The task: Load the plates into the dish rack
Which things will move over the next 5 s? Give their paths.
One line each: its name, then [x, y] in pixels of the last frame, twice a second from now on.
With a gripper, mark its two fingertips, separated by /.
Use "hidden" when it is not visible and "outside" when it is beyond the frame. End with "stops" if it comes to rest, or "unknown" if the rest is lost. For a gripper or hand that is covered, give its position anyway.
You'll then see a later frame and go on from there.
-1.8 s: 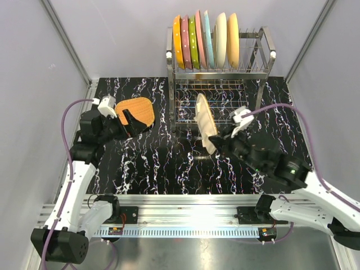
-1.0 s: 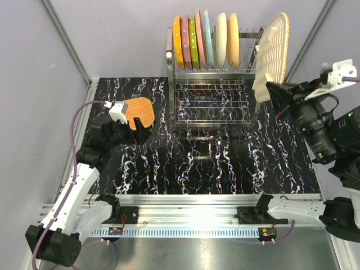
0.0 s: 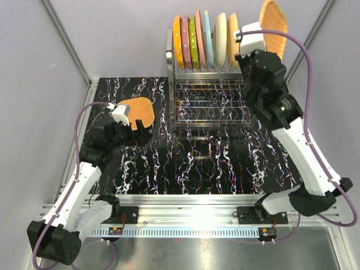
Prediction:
woven wicker plate: [271, 35] [300, 36] [304, 24] [276, 13] [257, 21] [250, 28] [245, 30] stops
robot's right gripper: [256, 53]/[258, 52] [305, 46]/[308, 46] [298, 31]/[301, 31] [276, 26]/[278, 25] [261, 36]/[262, 35] [247, 44]/[249, 44] [244, 45]/[245, 44] [245, 45]/[247, 45] stops

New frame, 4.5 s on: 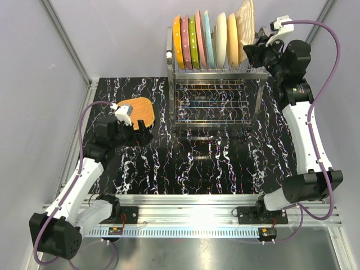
woven wicker plate: [245, 31] [245, 30] [250, 25] [250, 28] [251, 26] [250, 28] [249, 31] [250, 33] [251, 34] [248, 36] [248, 38]
robot's right gripper: [246, 47]/[248, 46] [247, 46]/[248, 45] [252, 33]/[254, 33] [248, 43]/[249, 43] [249, 37]/[251, 36] [250, 34]/[252, 34] [247, 43]/[248, 43] [249, 45]/[251, 45] [249, 49]/[253, 48] [246, 52]/[253, 50] [246, 52]/[255, 49]

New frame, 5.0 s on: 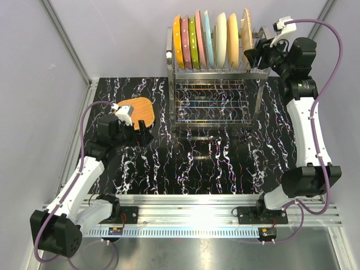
orange woven square plate: [134, 114] [134, 114] [134, 114] [134, 114] [135, 114] [135, 115] [136, 115] [134, 122] [143, 135] [153, 142] [160, 140]
robot's left gripper: [136, 135]/[153, 136] [136, 135]/[152, 136] [116, 140]/[133, 133] [110, 144]/[120, 129] [116, 130]/[122, 117] [123, 124]/[125, 120] [123, 122]/[123, 122] [120, 125]/[120, 125] [126, 134]/[126, 134] [135, 139]/[135, 139] [141, 141]/[142, 141]
robot's right gripper: [246, 52]/[256, 49] [249, 55]/[262, 50] [249, 102]/[261, 97] [241, 133]/[251, 129] [242, 136]/[251, 132] [241, 136]/[251, 132] [237, 140]/[245, 136] [222, 143]/[227, 135] [175, 172]/[184, 153] [168, 178]/[175, 158] [168, 168]/[173, 152]

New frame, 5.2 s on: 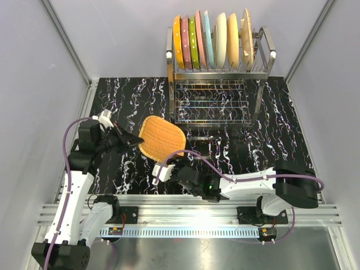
orange woven square plate: [162, 140] [165, 141] [164, 140] [159, 155] [184, 140] [214, 98] hidden hidden hidden [305, 45] [294, 27]
robot's left gripper: [143, 140]/[143, 139] [146, 137]/[147, 136] [153, 124]/[158, 118] [149, 106]/[160, 99] [129, 115]/[146, 112] [124, 131]/[142, 129] [125, 133]/[143, 132] [126, 134]/[144, 132] [129, 135]/[146, 134] stops
robot's right gripper: [170, 160]/[173, 153] [175, 160]/[176, 157] [170, 161]/[171, 159] [170, 170]/[171, 168] [190, 159]/[192, 156] [217, 120]/[220, 117] [251, 78]/[256, 75] [262, 56]/[266, 55] [310, 48]/[314, 48] [306, 32]/[310, 31] [297, 15]/[301, 14]

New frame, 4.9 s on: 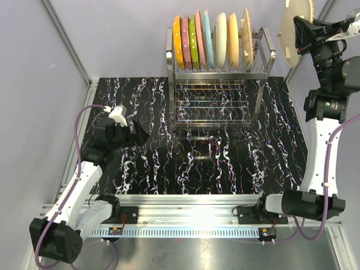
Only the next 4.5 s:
orange woven square plate: [296, 27] [280, 28] [269, 22] [266, 34] [263, 40] [261, 39] [260, 39] [257, 40] stops
robot's left gripper: [131, 136]/[148, 135] [133, 136]/[150, 135] [133, 136]/[150, 135] [133, 136]/[150, 136] [133, 136]/[150, 136] [134, 137]/[150, 136] [134, 137]/[150, 136] [134, 137]/[150, 136] [130, 134]/[147, 133] [124, 130]/[142, 130]
robot's right gripper: [299, 16]/[303, 15] [288, 14]/[291, 14] [276, 5]/[279, 5] [270, 21]/[273, 21] [263, 22]/[265, 22] [258, 23]/[264, 23] [257, 23]/[267, 23] [264, 11]/[277, 11] [267, 64]/[290, 67] [252, 133]/[268, 141]

